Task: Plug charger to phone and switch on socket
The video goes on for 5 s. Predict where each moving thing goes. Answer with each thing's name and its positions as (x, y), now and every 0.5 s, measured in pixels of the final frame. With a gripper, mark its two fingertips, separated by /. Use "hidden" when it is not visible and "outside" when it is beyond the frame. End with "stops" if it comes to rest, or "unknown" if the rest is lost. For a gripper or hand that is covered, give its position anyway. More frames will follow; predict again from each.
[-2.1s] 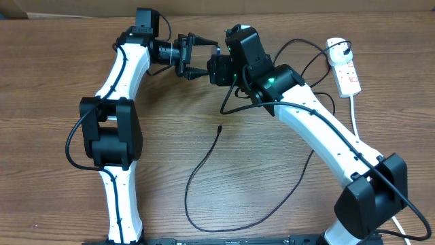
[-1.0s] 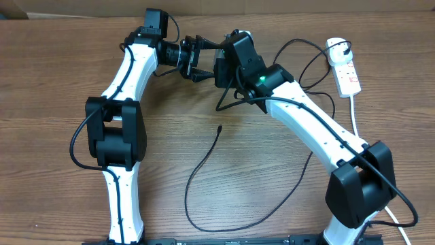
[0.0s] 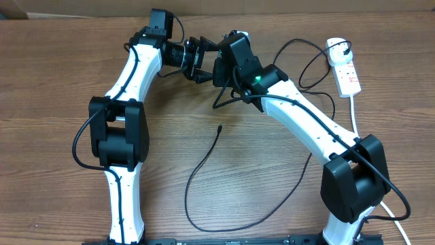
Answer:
blue-screen smartphone: (222, 61) (222, 61) (222, 61) (223, 60) (224, 60) (240, 54) (240, 52) (240, 52) (236, 46) (229, 43) (223, 42)
robot's left gripper: (219, 73)/(225, 52) (219, 73)/(225, 52) (219, 73)/(225, 51) (217, 74)/(225, 50) (214, 64)/(225, 38) (178, 48)/(193, 24) (155, 57)/(180, 41) (143, 63)/(169, 50) (136, 83)/(166, 75) (153, 81)/(172, 65) (186, 69)/(197, 45)
robot's right gripper: (218, 68)/(228, 69) (220, 68)/(226, 68) (222, 68)/(226, 68) (225, 69)/(225, 69) (230, 68)/(230, 68) (243, 62)/(243, 62) (245, 55)/(245, 55) (245, 54)/(245, 54) (242, 50)/(242, 50) (235, 47)/(235, 47) (232, 44)/(232, 44)

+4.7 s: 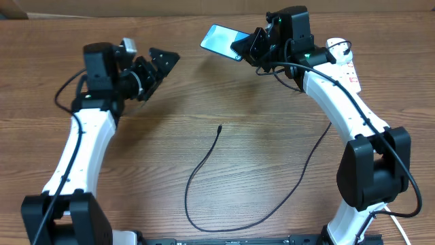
blue-screen smartphone: (226, 43) (222, 41) (214, 46) (208, 51) (204, 55) (201, 56) (199, 55) (198, 55) (196, 54) (178, 52) (168, 69)
robot's left gripper: (165, 76)/(180, 56) (193, 64)/(200, 37) (194, 57)/(194, 36) (202, 55)/(199, 35) (202, 55)/(200, 39) (197, 53)/(195, 42) (198, 52)/(197, 48) (198, 50)/(198, 50) (196, 50)/(196, 50) (175, 46)/(175, 46) (166, 61)/(166, 61)
robot's right gripper: (234, 47)/(234, 47) (230, 45)/(230, 45) (218, 50)/(218, 50) (214, 53)/(214, 53) (210, 57)/(210, 57) (209, 59)/(209, 59) (209, 58)/(209, 58) (209, 58)/(209, 58) (203, 47)/(212, 70) (209, 55)/(226, 78) (226, 90)/(250, 104)

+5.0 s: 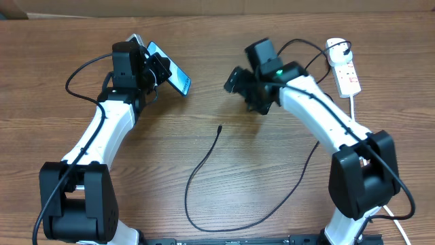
blue-screen smartphone: (168, 69) (167, 72) (167, 75) (169, 77) stops
robot's left gripper: (166, 61)/(166, 61) (165, 63)/(165, 63) (166, 71)/(167, 71) (168, 73)/(168, 73) (169, 73)/(169, 73) (169, 74)/(169, 73) (169, 74)/(169, 73) (169, 74)/(169, 73) (169, 74)/(169, 73) (169, 74)/(169, 73) (171, 71)/(171, 71)
robot's right gripper: (226, 90)/(250, 104) (223, 124)/(241, 130) (220, 123)/(238, 130) (214, 133)/(228, 137) (214, 133)/(223, 136) (219, 130)/(224, 132) (219, 131)/(223, 133) (219, 131)/(222, 133) (218, 133)/(221, 134) (218, 133)/(220, 134) (220, 135)/(220, 135)

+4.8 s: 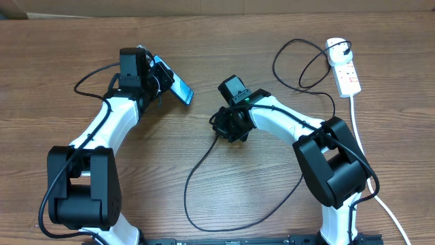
blue-screen smartphone: (171, 80) (170, 73) (169, 66) (169, 59) (170, 67) (171, 69) stops
black charger cable plug: (218, 129) (211, 121) (204, 113) (196, 104) (196, 106) (191, 111) (188, 112) stops
robot's left gripper: (169, 74)/(169, 73) (179, 49)/(179, 49) (166, 41)/(166, 41) (172, 51)/(172, 51) (175, 59)/(175, 59) (175, 61)/(175, 61) (176, 64)/(176, 64) stops
robot's right gripper: (219, 134)/(219, 134) (219, 126)/(219, 126) (201, 107)/(201, 107) (197, 111)/(197, 111) (197, 113)/(197, 113) (192, 118)/(192, 118) (190, 120)/(190, 120) (190, 120)/(190, 120) (190, 119)/(190, 119) stops

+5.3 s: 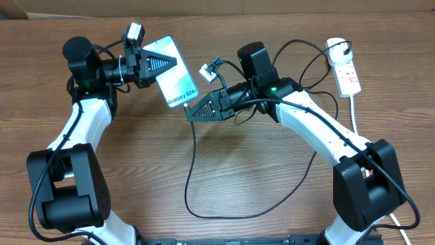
blue-screen smartphone: (171, 71) (171, 71) (171, 71) (171, 71) (171, 71) (172, 71) (173, 72) (180, 74) (169, 71) (162, 70) (176, 76)
black charger cable plug: (187, 109) (186, 108) (186, 108) (186, 108) (187, 107) (188, 106) (189, 106) (194, 111) (186, 108) (182, 104) (197, 107)
robot's left gripper: (176, 64)/(176, 64) (176, 64)/(176, 64) (176, 64)/(176, 64) (176, 64)/(176, 64) (176, 64)/(176, 64) (178, 64)/(178, 64) (180, 63)/(180, 63) (185, 65)/(185, 65) (174, 63)/(174, 63) (167, 64)/(167, 64) (171, 66)/(171, 66)
robot's right gripper: (189, 117)/(189, 117) (188, 116)/(188, 116) (188, 116)/(188, 116) (188, 116)/(188, 116) (189, 114)/(189, 114) (189, 113)/(189, 113) (189, 111)/(189, 111) (190, 106)/(191, 106) (192, 104)/(194, 103) (190, 100)/(196, 99) (201, 100)/(223, 103)

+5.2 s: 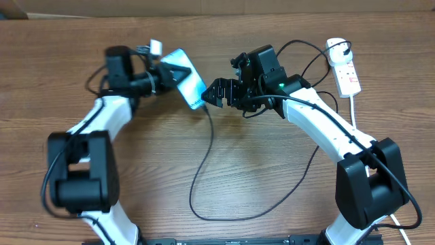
blue-screen smartphone: (185, 79) (197, 92) (203, 95) stops
black charger cable plug: (205, 109) (213, 118) (219, 120) (219, 120) (218, 120) (215, 121) stops
robot's left gripper: (190, 72)/(190, 72) (199, 85)/(199, 85) (204, 88)/(205, 87) (201, 91)/(204, 89) (199, 92)/(203, 88) (196, 91)/(205, 86) (180, 89)/(192, 83) (154, 61)/(170, 54) (114, 56)/(141, 40) (115, 61)/(141, 44) (115, 62)/(141, 45)
robot's right gripper: (205, 97)/(229, 100) (209, 101)/(234, 104) (209, 100)/(235, 104) (210, 100)/(235, 104) (210, 102)/(236, 106) (210, 102)/(236, 106) (211, 103)/(237, 107) (243, 85)/(272, 93) (343, 44)/(370, 66) (372, 55)/(397, 77) (363, 61)/(387, 81)

